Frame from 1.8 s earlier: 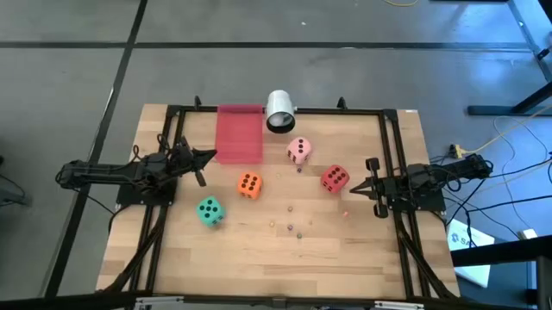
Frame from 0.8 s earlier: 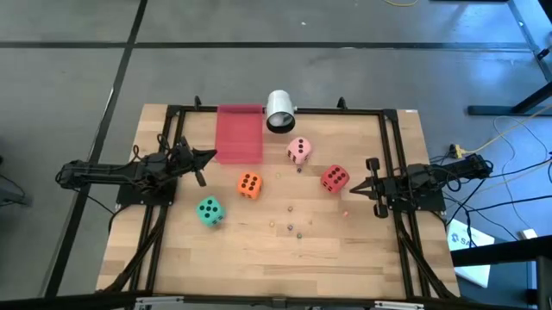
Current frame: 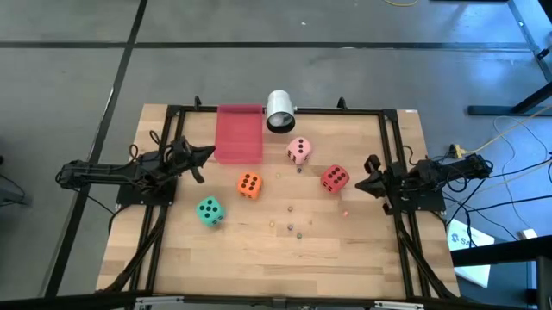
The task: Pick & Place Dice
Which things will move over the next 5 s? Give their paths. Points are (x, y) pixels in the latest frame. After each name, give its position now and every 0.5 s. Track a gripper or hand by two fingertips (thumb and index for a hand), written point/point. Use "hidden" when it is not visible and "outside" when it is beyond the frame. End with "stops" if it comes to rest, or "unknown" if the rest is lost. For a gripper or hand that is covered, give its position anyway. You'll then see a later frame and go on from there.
green foam die: (210, 211) (210, 211) (210, 211) (210, 211) (210, 211) (211, 211) (211, 211) (212, 211) (214, 209) (218, 204) (223, 199)
robot's left gripper: (218, 151)/(218, 151) (220, 157)/(220, 157) (221, 161)/(221, 162) (220, 157)/(220, 158) (221, 166)/(221, 171) (216, 197)/(209, 205) (206, 229)/(206, 235) (192, 229)/(194, 236) (195, 218)/(196, 225) (205, 204)/(206, 211) (208, 196)/(208, 204)
robot's right gripper: (356, 186)/(356, 186) (357, 182)/(356, 182) (359, 166)/(359, 166) (360, 156)/(360, 155) (356, 165)/(357, 152) (357, 166)/(356, 151) (344, 174)/(344, 160) (329, 185)/(329, 172) (324, 187)/(324, 174) (317, 193)/(316, 178) (312, 194)/(312, 180)

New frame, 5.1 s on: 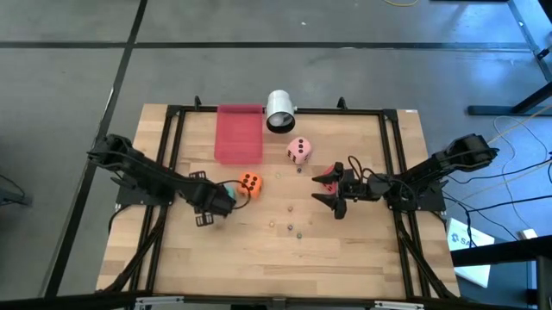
robot's left gripper: (205, 198)/(205, 205) (200, 204)/(202, 212) (213, 177)/(216, 186) (224, 195)/(225, 205) (228, 208)/(228, 220) (226, 212)/(227, 224) (224, 210)/(226, 220) (224, 206)/(226, 215) (223, 204)/(224, 213) stops

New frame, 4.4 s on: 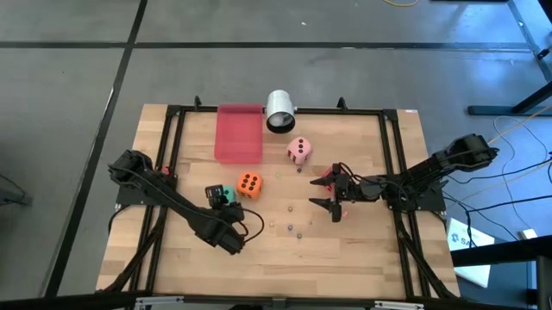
green foam die: (224, 197) (224, 197) (223, 196) (222, 195) (222, 194) (222, 193) (220, 192) (222, 187) (227, 168) (230, 142) (231, 124)
robot's left gripper: (225, 203)/(227, 212) (222, 201)/(224, 210) (223, 199)/(225, 208) (223, 199)/(225, 206) (222, 203)/(223, 204) (224, 201)/(224, 201) (221, 199)/(221, 199) (223, 194)/(223, 194) (221, 179)/(221, 179) (229, 148)/(229, 148) (232, 121)/(232, 121)

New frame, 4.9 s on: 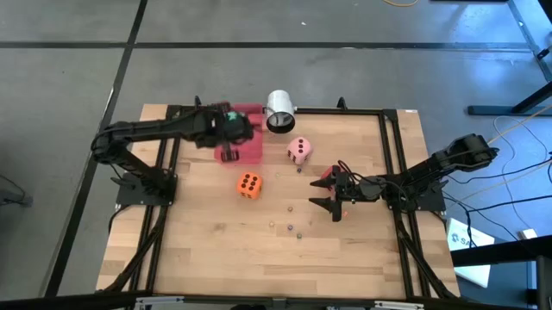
human hand: outside outside outside outside outside outside (198, 305)/(193, 296) (196, 304)/(200, 290) (194, 304)/(202, 284) (192, 304)/(197, 284) (190, 305)/(196, 286)
robot's left gripper: (233, 127)/(233, 127) (234, 116)/(234, 116) (233, 115)/(233, 115) (229, 119)/(229, 119) (237, 111)/(237, 111) (238, 123)/(238, 123) (244, 108)/(248, 115) (248, 107)/(251, 114) (248, 110)/(250, 116) (240, 111)/(242, 117) (237, 111)/(238, 117)

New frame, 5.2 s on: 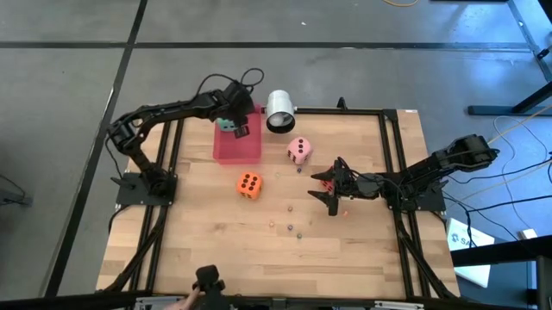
robot's left gripper: (243, 109)/(245, 115) (242, 122)/(244, 128) (238, 156)/(239, 163) (240, 184)/(241, 192) (241, 196)/(242, 204) (244, 184)/(246, 197) (247, 189)/(247, 201) (246, 186)/(245, 198) (250, 186)/(250, 197) stops

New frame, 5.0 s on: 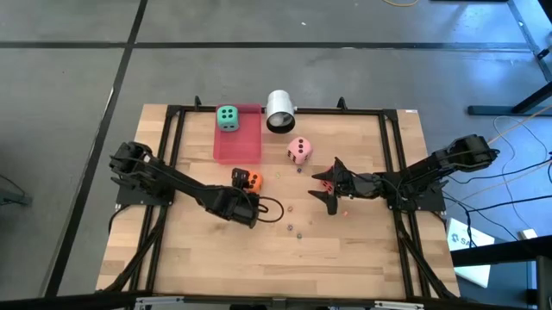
orange foam die: (251, 183) (251, 182) (252, 182) (252, 182) (252, 181) (252, 180) (252, 180) (253, 179) (249, 172) (241, 152) (234, 135)
robot's left gripper: (250, 184)/(248, 194) (250, 182)/(248, 191) (250, 179)/(248, 188) (250, 181)/(249, 185) (249, 182)/(249, 184) (249, 183)/(249, 184) (251, 181)/(251, 182) (251, 180)/(251, 180) (249, 179)/(249, 179) (238, 156)/(238, 156) (235, 136)/(235, 136)

